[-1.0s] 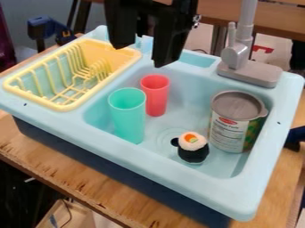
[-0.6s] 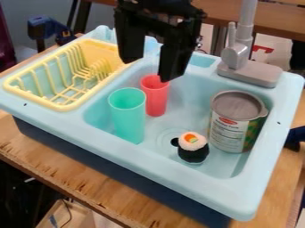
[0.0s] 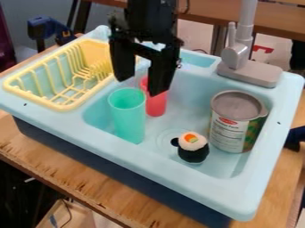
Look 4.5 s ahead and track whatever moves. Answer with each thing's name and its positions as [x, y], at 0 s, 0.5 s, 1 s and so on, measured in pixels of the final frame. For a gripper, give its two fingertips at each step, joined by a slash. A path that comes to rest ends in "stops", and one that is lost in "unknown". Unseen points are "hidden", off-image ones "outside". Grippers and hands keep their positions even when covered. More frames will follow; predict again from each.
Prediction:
teal plastic cup: [128, 115] [128, 115] [127, 116] [111, 100] [85, 72] [58, 45] [42, 35] [41, 52] [40, 69] [39, 82]
black robot gripper: [125, 79]/[159, 94] [126, 105]/[157, 120] [132, 119]/[153, 129] [122, 103]/[132, 109] [94, 73]/[104, 78] [67, 42]/[76, 48] [49, 31]/[58, 36] [47, 48]/[56, 53] [45, 65]/[53, 70] [43, 79]/[51, 83]

